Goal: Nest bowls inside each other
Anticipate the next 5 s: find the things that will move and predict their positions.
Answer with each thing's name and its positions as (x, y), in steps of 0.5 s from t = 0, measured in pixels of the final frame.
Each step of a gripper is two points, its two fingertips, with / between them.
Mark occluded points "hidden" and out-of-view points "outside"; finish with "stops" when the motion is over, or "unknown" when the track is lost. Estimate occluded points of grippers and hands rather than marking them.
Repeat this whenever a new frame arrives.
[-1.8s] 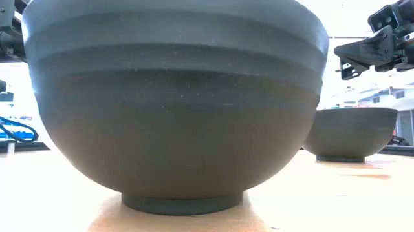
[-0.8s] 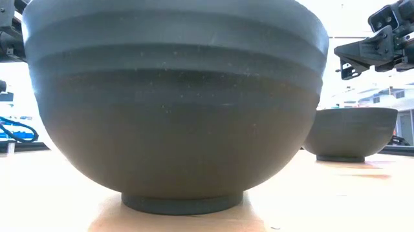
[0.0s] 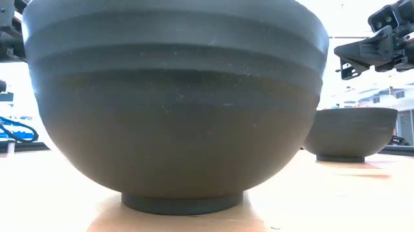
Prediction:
left gripper: (72, 43)/(72, 67) (72, 43)/(72, 67) (72, 43)/(72, 67) (72, 35)/(72, 61) (72, 30)/(72, 56) (72, 31)/(72, 56) (72, 32)/(72, 58) stops
right gripper: (334, 50)/(342, 78) (334, 50)/(342, 78) (334, 50)/(342, 78) (335, 35)/(343, 75) (334, 28)/(342, 72) (329, 50)/(333, 73) (338, 76)/(334, 86) (354, 97)/(342, 103) (362, 114)/(348, 117) (360, 126)/(349, 128) (356, 116)/(347, 120)

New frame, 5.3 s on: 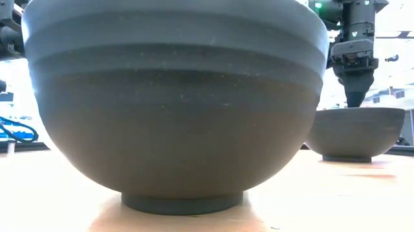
dark grey ribbed bowl: (353, 133) (353, 133) (353, 133) (353, 133) (347, 123) (339, 106) (330, 88) (377, 45) (409, 10) hidden (413, 74)
right gripper: (354, 111)/(346, 116) (352, 116)/(345, 120) (352, 124)/(343, 126) (341, 136)/(337, 136) (334, 130)/(331, 130) (328, 114)/(325, 114) (323, 97)/(320, 97) (355, 51)/(352, 52) (404, 13)/(403, 14) (413, 30)/(413, 31) (413, 72)/(411, 73)

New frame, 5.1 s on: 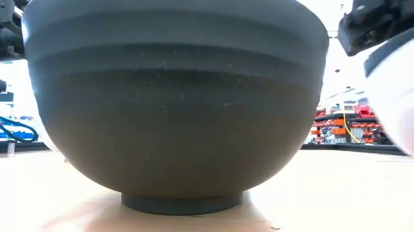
dark grey ribbed bowl: (413, 74) (383, 105) (374, 102) (385, 72) (388, 101) (381, 100) (371, 103) (359, 114) stops
white bowl: (413, 99) (382, 114) (373, 129) (373, 129) (384, 129) (375, 129) (365, 129) (358, 129) stops
right gripper: (413, 81)/(410, 82) (367, 105)/(363, 106) (356, 102)/(353, 102) (362, 72)/(358, 73) (360, 103)/(355, 104) (352, 102)/(348, 103) (343, 99)/(339, 100) (334, 93)/(329, 95) (331, 88)/(324, 91) (320, 66)/(309, 73) (330, 67)/(314, 74)

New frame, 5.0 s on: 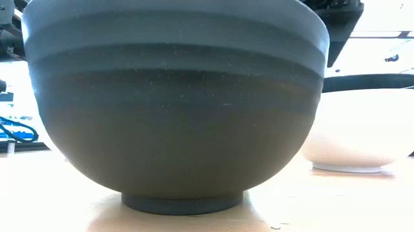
right gripper: (330, 67)/(314, 74) (336, 85)/(320, 90) (333, 87)/(318, 92) (340, 94)/(326, 97) (330, 80)/(320, 86) (319, 81)/(312, 86) (326, 85)/(318, 89) (327, 64)/(318, 71) (327, 49)/(319, 58) (327, 38)/(321, 49) (329, 40)/(322, 50)

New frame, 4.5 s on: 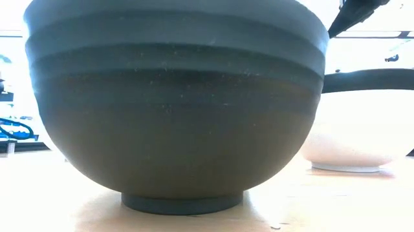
dark grey ribbed bowl: (356, 112) (356, 112) (356, 112) (356, 112) (356, 112) (356, 112) (355, 112) (354, 111) (349, 111) (327, 110) (307, 110)
white bowl: (354, 129) (354, 129) (354, 129) (354, 129) (354, 129) (354, 129) (353, 129) (351, 129) (347, 129) (325, 128) (305, 128)
right gripper: (327, 38)/(321, 49) (329, 40)/(322, 50) (330, 42)/(323, 51) (331, 43)/(323, 52) (331, 43)/(323, 52) (333, 46)/(325, 55) (355, 75)/(337, 80) (377, 104)/(350, 104) (392, 129)/(358, 125) (362, 126)/(334, 124) (332, 122)/(310, 120)

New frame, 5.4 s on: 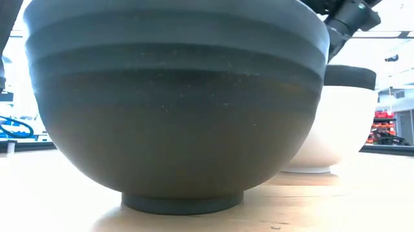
dark grey ribbed bowl: (176, 95) (176, 95) (176, 95) (176, 95) (176, 95) (176, 95) (170, 94) (139, 89) (111, 84) (105, 82) (105, 82)
dark grey ribbed bowl: (307, 110) (307, 110) (307, 110) (315, 108) (337, 106) (342, 105) (330, 105) (276, 107) (237, 109) (217, 110) hidden
white bowl: (305, 128) (305, 128) (305, 128) (314, 127) (335, 127) (339, 127) (328, 127) (274, 127) (234, 128) (213, 128) (213, 128)
right gripper: (301, 103)/(285, 106) (304, 105)/(288, 108) (307, 107)/(292, 110) (327, 113)/(305, 113) (373, 124)/(331, 120) (394, 130)/(349, 124) (395, 136)/(351, 128) (340, 144)/(301, 131) (299, 134)/(271, 126) (281, 125)/(259, 118) (308, 110)/(272, 106)

